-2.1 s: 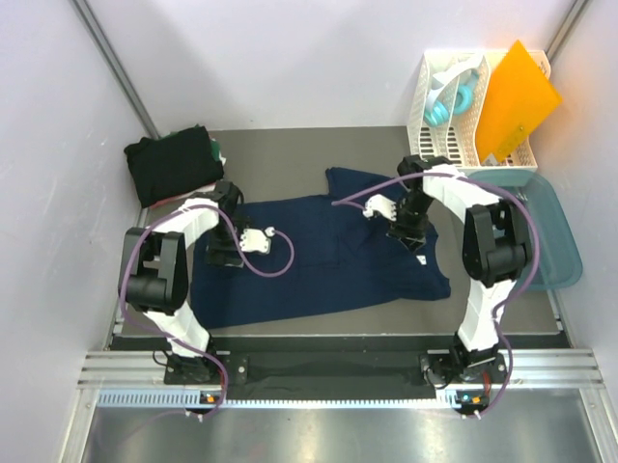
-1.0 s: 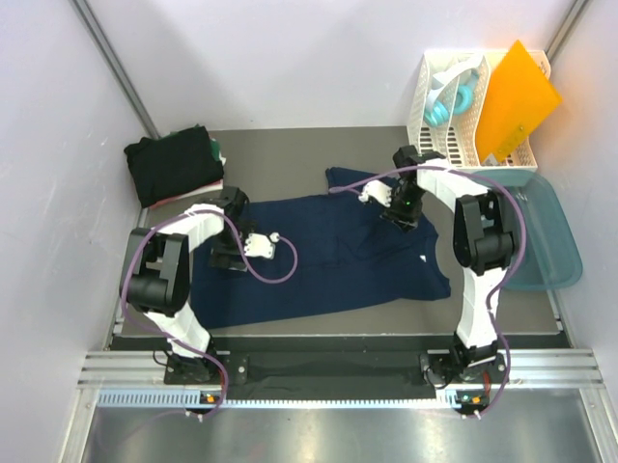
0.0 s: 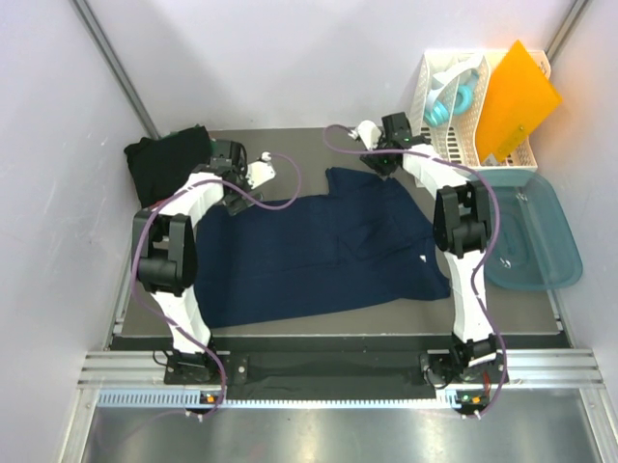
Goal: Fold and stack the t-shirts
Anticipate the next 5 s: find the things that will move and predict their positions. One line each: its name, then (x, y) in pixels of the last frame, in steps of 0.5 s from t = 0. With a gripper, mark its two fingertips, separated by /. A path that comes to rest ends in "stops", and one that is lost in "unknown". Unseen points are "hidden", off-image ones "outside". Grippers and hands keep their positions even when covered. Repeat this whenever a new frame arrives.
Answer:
robot's left gripper: (222, 180)/(237, 207) (227, 190)/(240, 217) (233, 198)/(244, 226) (235, 203)/(244, 231) (241, 205)/(249, 233) (240, 206)/(247, 235) (241, 204)/(247, 233) (241, 205)/(246, 233) (242, 204)/(247, 233) stops
robot's right gripper: (378, 174)/(387, 161) (366, 185)/(377, 172) (369, 177)/(371, 175) (371, 179)/(371, 179) (370, 172)/(370, 172) (367, 209)/(368, 206) (369, 206)/(374, 188) (379, 177)/(388, 161) (373, 184)/(382, 172) (359, 188)/(367, 175) (358, 210)/(362, 197)

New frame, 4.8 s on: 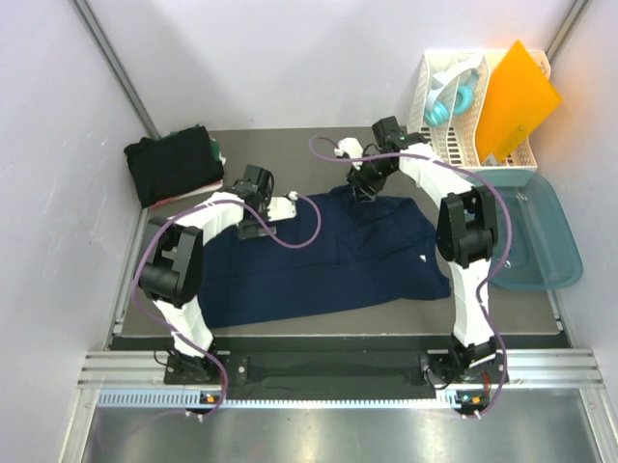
robot's left gripper: (242, 201)/(246, 231) (243, 196)/(247, 226) (243, 197)/(247, 227) (243, 197)/(247, 226) (243, 191)/(247, 221) (242, 194)/(245, 224) (240, 195)/(243, 225) (238, 196)/(242, 226) (226, 193)/(232, 223) (206, 182)/(214, 208) (209, 197)/(212, 220)
robot's right gripper: (356, 201)/(361, 188) (359, 210)/(363, 197) (372, 167)/(382, 155) (347, 203)/(354, 191) (350, 221)/(354, 209) (365, 223)/(367, 208) (365, 241)/(364, 226) (359, 236)/(359, 223) (353, 226)/(353, 225) (360, 218)/(360, 217) (363, 213)/(363, 212)

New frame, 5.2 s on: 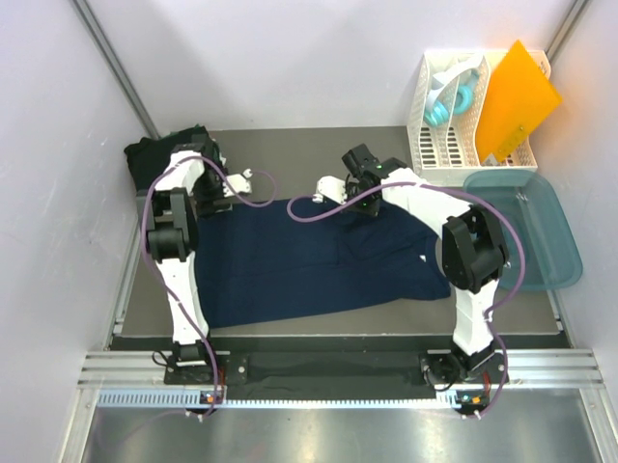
robot's left gripper: (205, 196)/(207, 219) (197, 194)/(200, 216) (201, 210)/(201, 210) (209, 182)/(209, 182) (203, 192)/(203, 192) (201, 191)/(201, 191) (199, 193)/(199, 193) (199, 198)/(199, 198) (198, 206)/(198, 206) (193, 228)/(193, 228) (191, 236)/(190, 238)
robot's right gripper: (364, 212)/(364, 212) (361, 207)/(361, 207) (362, 207)/(362, 207) (381, 191)/(381, 190) (414, 174)/(414, 173) (421, 178)/(421, 178) (428, 193)/(428, 192) (426, 208)/(426, 207) (423, 240)/(423, 240) (423, 249)/(423, 249) (425, 259)/(424, 248)

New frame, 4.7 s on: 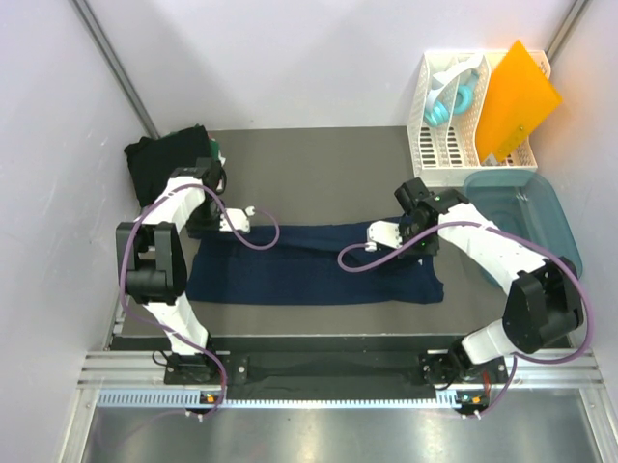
robot's left gripper: (192, 233)/(192, 233) (187, 237)/(185, 247) (184, 212)/(184, 218) (196, 213)/(196, 214) (198, 216)/(198, 221) (211, 223)/(211, 228) (211, 229)/(211, 233) (210, 233)/(210, 233) (199, 238)/(199, 238) (191, 238)/(191, 238) (190, 227)/(190, 231)
robot's right gripper: (424, 253)/(424, 252) (428, 266)/(425, 242) (420, 233)/(420, 231) (404, 224)/(407, 212) (411, 222)/(415, 209) (412, 224)/(415, 210) (410, 223)/(413, 210) (412, 220)/(413, 216) (414, 217)/(414, 217) (415, 218)/(416, 215) (422, 220)/(425, 203)

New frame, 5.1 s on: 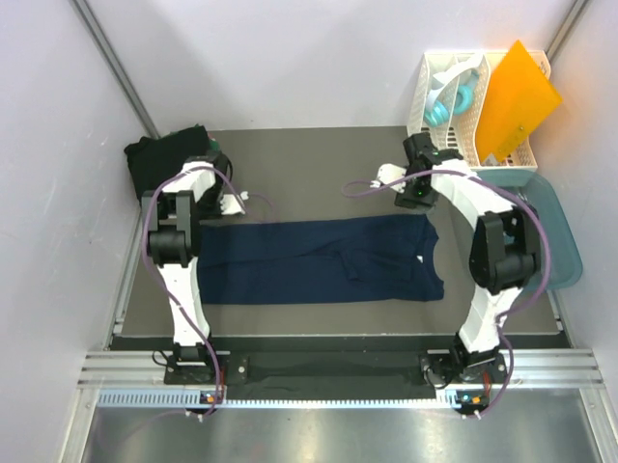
robot's left gripper: (187, 218)/(187, 223) (178, 187)/(188, 212) (177, 182)/(191, 206) (176, 180)/(192, 205) (176, 180)/(191, 205) (176, 178)/(191, 203) (175, 177)/(191, 202) (174, 174)/(189, 200) (168, 171)/(184, 197) (163, 171)/(180, 197) (160, 169)/(177, 195)
robot's right gripper: (428, 210)/(432, 191) (393, 242)/(392, 226) (368, 277)/(365, 263) (352, 280)/(350, 268) (355, 281)/(353, 271) (352, 273)/(352, 273) (352, 275)/(350, 267) (364, 253)/(364, 249) (383, 248)/(384, 236) (393, 258)/(393, 257) (392, 248)/(392, 248)

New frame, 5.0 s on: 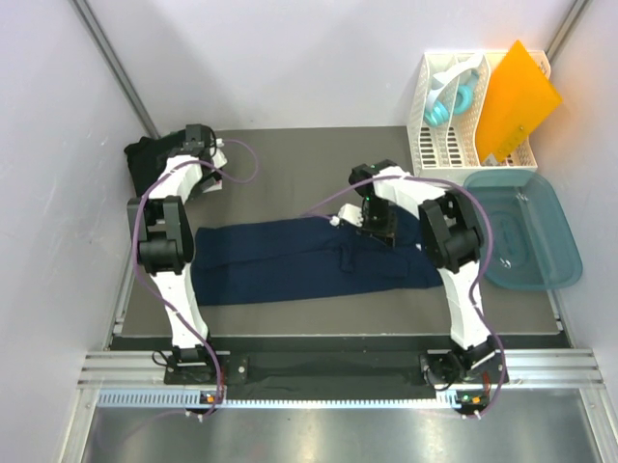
navy blue t-shirt: (317, 257) (310, 238) (304, 223) (304, 222) (304, 222) (309, 225) (318, 230) (327, 235) (332, 238) stops
robot's left gripper: (160, 170)/(177, 195) (157, 165)/(175, 190) (156, 163)/(174, 188) (154, 168)/(173, 193) (131, 149)/(156, 172) (128, 152)/(158, 171) (121, 156)/(153, 173) (127, 163)/(160, 178) (133, 151)/(165, 168) (183, 165)/(205, 188) (282, 162)/(296, 183)
robot's right gripper: (392, 246)/(392, 245) (378, 197)/(378, 197) (360, 171)/(360, 169) (383, 175)/(387, 154) (337, 245)/(330, 219) (304, 290)/(291, 266) (273, 281)/(270, 276) (312, 300)/(311, 299) (357, 314)/(346, 294) (347, 254)/(347, 245) (414, 177)/(431, 158)

